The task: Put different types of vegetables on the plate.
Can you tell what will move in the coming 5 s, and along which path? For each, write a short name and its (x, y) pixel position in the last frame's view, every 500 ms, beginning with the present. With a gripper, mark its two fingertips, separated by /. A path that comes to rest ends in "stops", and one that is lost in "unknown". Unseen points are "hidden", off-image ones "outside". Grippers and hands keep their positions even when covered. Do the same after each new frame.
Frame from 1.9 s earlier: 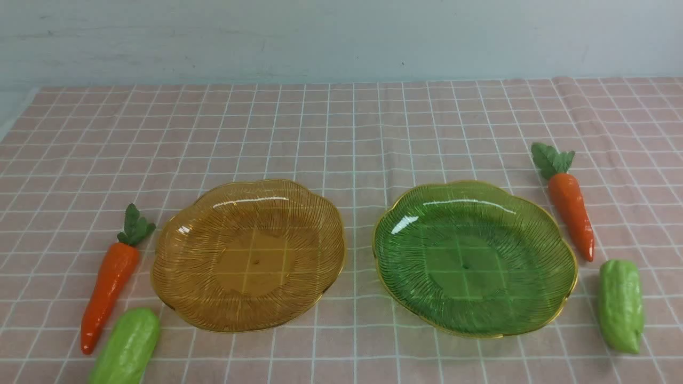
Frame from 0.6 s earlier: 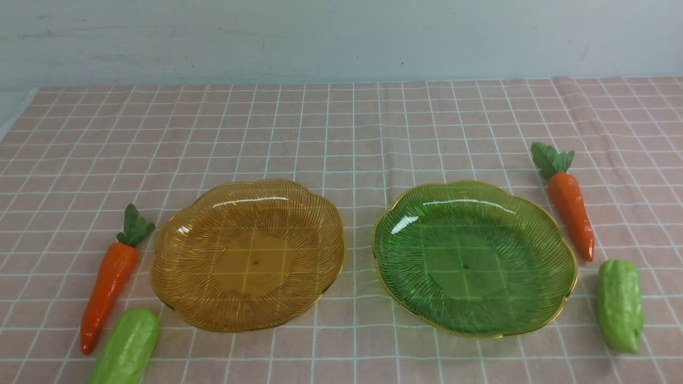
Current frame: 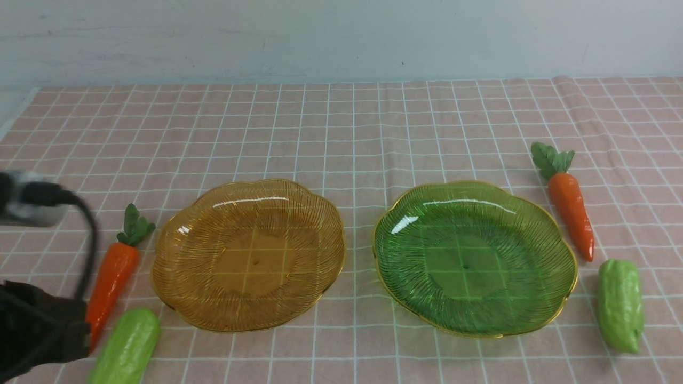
green gourd: (125, 352) (125, 352) (125, 352) (117, 349) (146, 285) (219, 264) (230, 263) (218, 265) stops
orange carrot with leaves: (113, 277) (113, 277) (113, 277) (113, 277) (113, 277) (113, 277) (113, 277) (113, 277) (113, 277) (155, 166) (323, 210)
robot's left gripper: (84, 311)/(84, 311) (122, 351)/(123, 351) (101, 341)/(151, 351) (116, 366)/(163, 371) (101, 346)/(136, 345) (208, 255)/(247, 254) (147, 240)/(164, 240) (76, 253)/(105, 251) (95, 304)/(124, 302) (152, 195)/(169, 195) (427, 212)/(443, 216)

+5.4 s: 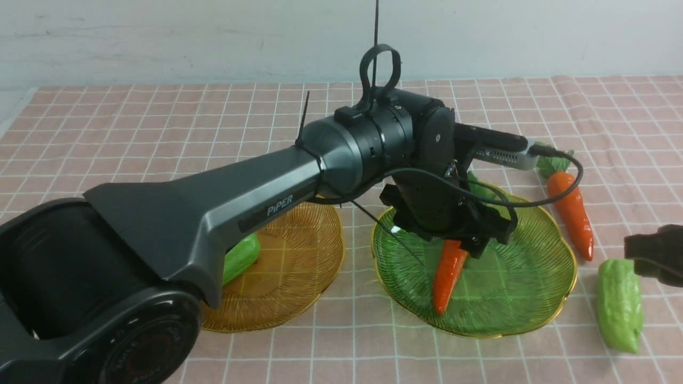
green gourd: (620, 305) (535, 270) (450, 235) (363, 218) (289, 262) stops
orange carrot with leaves: (567, 198) (567, 198) (567, 198) (567, 198) (567, 198) (567, 198) (567, 198) (585, 160) (553, 196) (507, 248) (495, 255)
robot's left gripper: (448, 242)/(490, 255) (360, 176)/(364, 178) (199, 95)/(199, 95) (91, 206)/(91, 206) outside outside outside outside outside outside outside
robot's right gripper: (640, 270)/(662, 272) (592, 304)/(645, 311) (559, 222)/(594, 231) (345, 208)/(377, 211) (272, 210)/(312, 215) (538, 129)/(558, 128) (546, 214)/(584, 215) (578, 163)/(601, 164) (522, 236)/(546, 237) (502, 250)/(549, 248) (601, 111)/(629, 109)

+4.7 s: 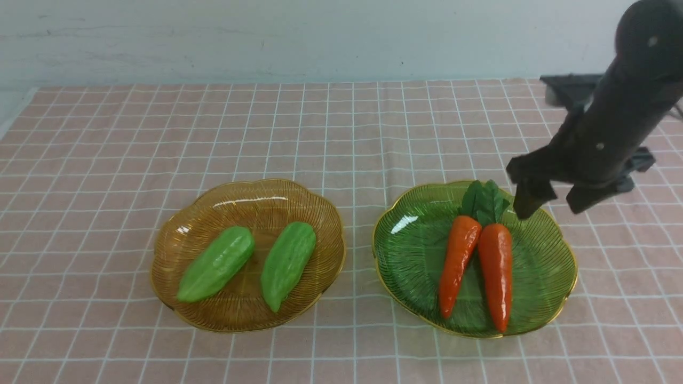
robot's right gripper: (513, 231)/(561, 226) outside outside outside outside outside outside outside outside stops

